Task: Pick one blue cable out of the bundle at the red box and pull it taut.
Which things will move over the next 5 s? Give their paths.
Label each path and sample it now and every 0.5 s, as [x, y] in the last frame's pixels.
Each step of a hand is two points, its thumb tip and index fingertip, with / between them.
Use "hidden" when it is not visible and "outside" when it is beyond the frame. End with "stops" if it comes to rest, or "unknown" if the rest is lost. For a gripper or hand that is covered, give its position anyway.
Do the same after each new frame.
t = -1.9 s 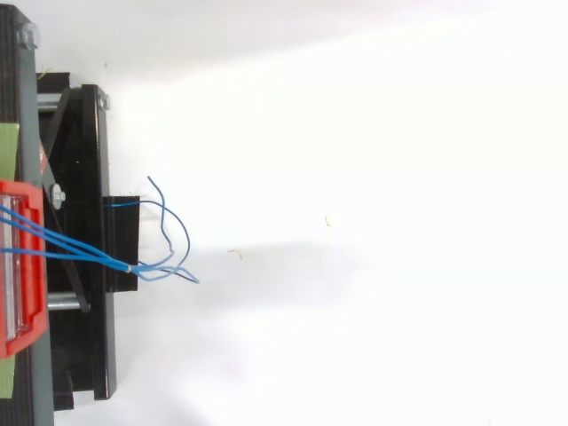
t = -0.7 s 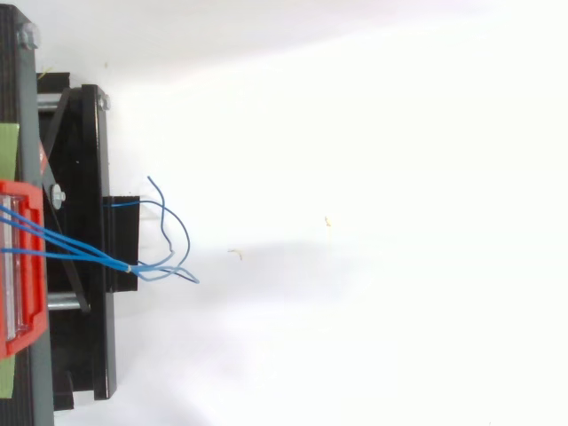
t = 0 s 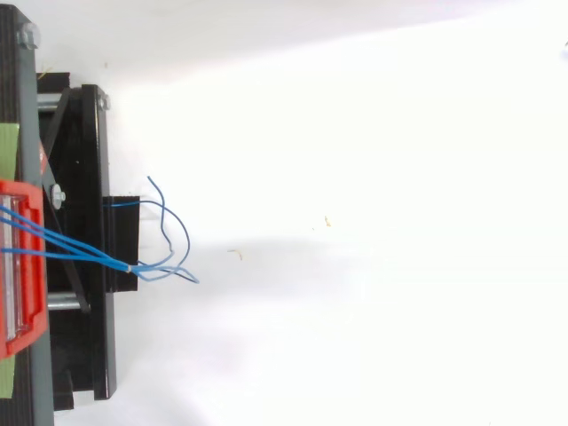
blue cable: [111, 259] [111, 259] [111, 259] [111, 259] [110, 262] [108, 268] [106, 273] [106, 273] [106, 273] [111, 265] [113, 269]
blue cable: [102, 261] [102, 261] [102, 261] [102, 261] [102, 264] [100, 272] [99, 278] [99, 278] [99, 277] [104, 271] [106, 277]
blue cable: [120, 265] [120, 265] [120, 265] [120, 265] [119, 268] [117, 276] [115, 282] [115, 282] [115, 282] [119, 274] [120, 280]
robot hand with glowing fingertips: outside [566, 234]/[483, 180] [506, 236]/[373, 185] [359, 268]/[250, 225] [257, 292]/[163, 259] [219, 307]/[132, 282] [186, 322]/[107, 303] [173, 336]/[105, 316] [169, 328]/[105, 306] [163, 309]/[114, 291] [159, 307]/[118, 296]

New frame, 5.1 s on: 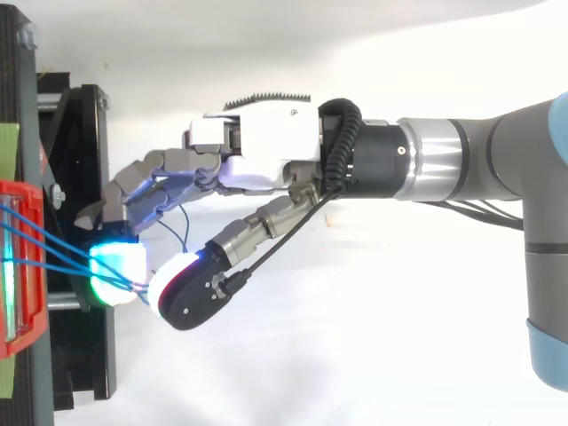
blue cable: [113, 271] [115, 286] [120, 288] [130, 276] [134, 269] [138, 261] [144, 253] [152, 243] [159, 234] [157, 237] [156, 239]
blue cable: [106, 279] [110, 294] [114, 296] [125, 287] [129, 278] [132, 270] [139, 262] [146, 254] [154, 246] [150, 250] [149, 251]
blue cable: [120, 282] [122, 300] [127, 302] [137, 290] [141, 287] [145, 284] [151, 276] [159, 267] [166, 258] [163, 261] [161, 264]
robot hand with glowing fingertips: [158, 307]/[118, 298] [145, 313]/[119, 315] [161, 328]/[123, 319] [174, 343]/[151, 319] [180, 341]/[162, 315] [185, 339]/[173, 311] [200, 334]/[185, 303] [218, 330]/[196, 295] [235, 325]/[208, 288] [218, 312]/[201, 289] [211, 310]/[198, 289]

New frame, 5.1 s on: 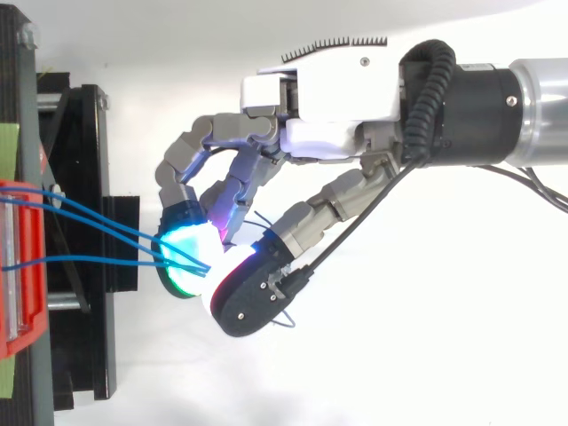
blue cable: [155, 240] [163, 248] [177, 256] [180, 259] [182, 252] [184, 246] [194, 249] [205, 247] [186, 215] [165, 201] [165, 169]
blue cable: [149, 251] [155, 257] [155, 257] [156, 259] [155, 261] [154, 262] [154, 261] [154, 258] [155, 246] [147, 245] [104, 276]
blue cable: [161, 264] [166, 267] [164, 268] [166, 270] [165, 271] [164, 271] [164, 270] [164, 266] [164, 252] [158, 246] [125, 257]
robot hand with glowing fingertips: [210, 310]/[198, 289] [211, 311]/[199, 290] [214, 312]/[200, 290] [215, 314]/[202, 291] [215, 315]/[202, 292] [213, 314]/[202, 293] [209, 310]/[202, 293] [204, 301]/[201, 289] [196, 271]/[201, 270] [199, 257]/[203, 252] [222, 225]/[214, 202]

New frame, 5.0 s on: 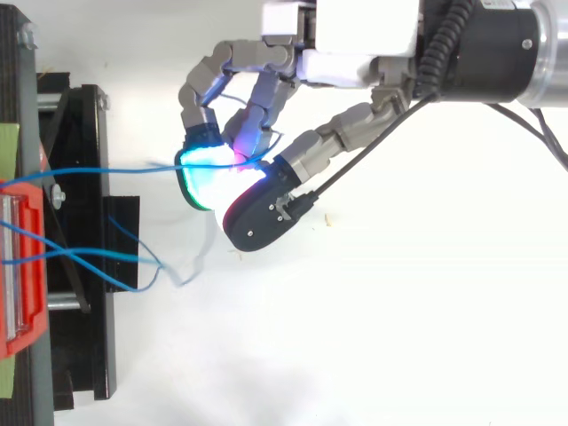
blue cable: [165, 169] [165, 158] [165, 157] [165, 156] [165, 157] [171, 164] [184, 176] [187, 181] [190, 185] [190, 193] [193, 198]
robot hand with glowing fingertips: [222, 225]/[214, 202] [218, 206]/[214, 188] [207, 190]/[213, 187] [207, 190]/[214, 187] [203, 183]/[214, 189] [196, 175]/[213, 189] [202, 189]/[214, 190] [204, 194]/[215, 193] [206, 199]/[218, 195] [209, 205]/[220, 197] [212, 212]/[222, 199]

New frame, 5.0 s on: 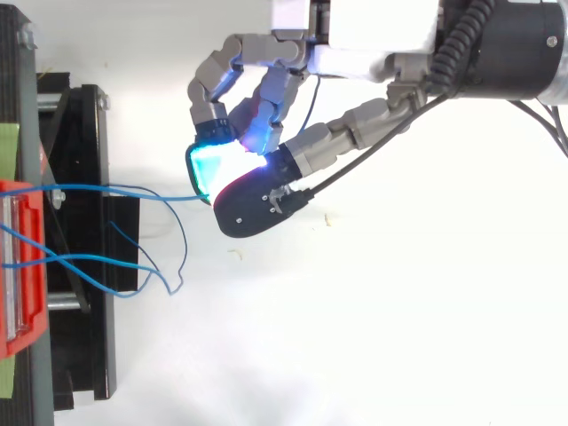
blue cable: [193, 198] [188, 185] [183, 174] [181, 174] [180, 175] [179, 176] [180, 177] [182, 178] [184, 178] [182, 173] [181, 171]
robot hand with glowing fingertips: [212, 212]/[222, 199] [214, 214]/[224, 202] [215, 215]/[226, 205] [214, 214]/[226, 208] [212, 214]/[227, 211] [202, 199]/[226, 212] [201, 201]/[226, 212] [203, 206]/[226, 213] [203, 207]/[226, 214] [200, 201]/[225, 213] [197, 196]/[224, 212]

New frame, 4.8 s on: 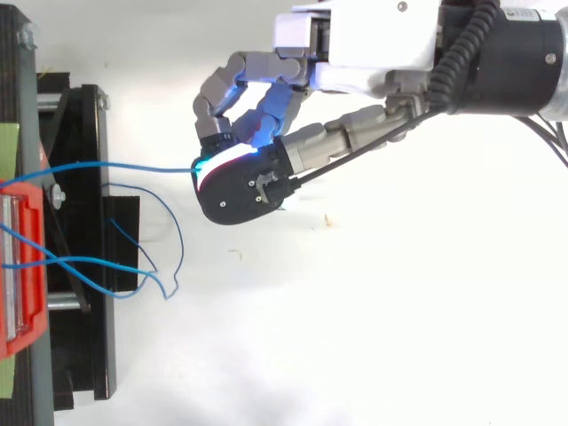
blue cable: [181, 170] [181, 171] [181, 171] [181, 171] [181, 171] [184, 175] [186, 174] [187, 162] [188, 154] [190, 158] [190, 161]
blue cable: [116, 265] [116, 266] [116, 266] [116, 267] [116, 268] [115, 270] [114, 272] [111, 280] [110, 285] stops
robot hand with glowing fingertips: [198, 197]/[225, 212] [195, 193]/[223, 212] [193, 190]/[221, 212] [193, 189]/[219, 211] [193, 190]/[216, 210] [196, 198]/[213, 207] [200, 201]/[211, 197] [209, 195]/[214, 185] [215, 188]/[217, 176] [224, 203]/[221, 178] [238, 229]/[233, 187]

